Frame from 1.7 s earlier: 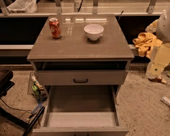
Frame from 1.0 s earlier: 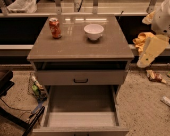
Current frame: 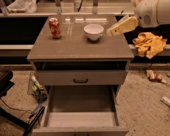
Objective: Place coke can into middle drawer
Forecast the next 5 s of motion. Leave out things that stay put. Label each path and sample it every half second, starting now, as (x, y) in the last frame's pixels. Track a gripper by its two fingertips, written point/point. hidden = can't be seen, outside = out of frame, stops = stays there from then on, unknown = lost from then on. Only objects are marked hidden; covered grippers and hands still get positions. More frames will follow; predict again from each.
robot gripper: (108, 33)/(110, 29) (92, 31)/(96, 27) (76, 28)/(81, 24) (61, 28)/(67, 24) (54, 28)/(60, 24) (49, 27)/(56, 23) (45, 25)/(52, 21) (42, 24)/(50, 20) (44, 26)/(52, 21) (46, 28)/(53, 24) (49, 30)/(54, 26)

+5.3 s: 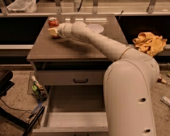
red coke can: (54, 28) (55, 20) (59, 8) (63, 14) (70, 39) (80, 59) (89, 61) (83, 64) (75, 77) (80, 94) (78, 96)
robot gripper: (48, 30)/(54, 26) (48, 22)/(54, 19) (53, 11)/(59, 7) (55, 18)/(63, 13) (62, 43)/(70, 36) (73, 64)/(80, 56) (82, 65)/(89, 57) (76, 68)/(83, 61) (68, 83)/(74, 74) (74, 100)/(80, 90) (72, 102)/(79, 92)

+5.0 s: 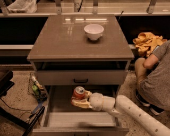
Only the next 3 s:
red coke can: (78, 96) (74, 100) (69, 104) (66, 107) (65, 110) (64, 110) (64, 113)
robot gripper: (72, 102)/(79, 92) (69, 106)/(74, 96) (65, 110)/(69, 100) (62, 113)/(65, 103) (61, 116)/(64, 105) (61, 116)/(64, 105) (60, 119)/(62, 104)

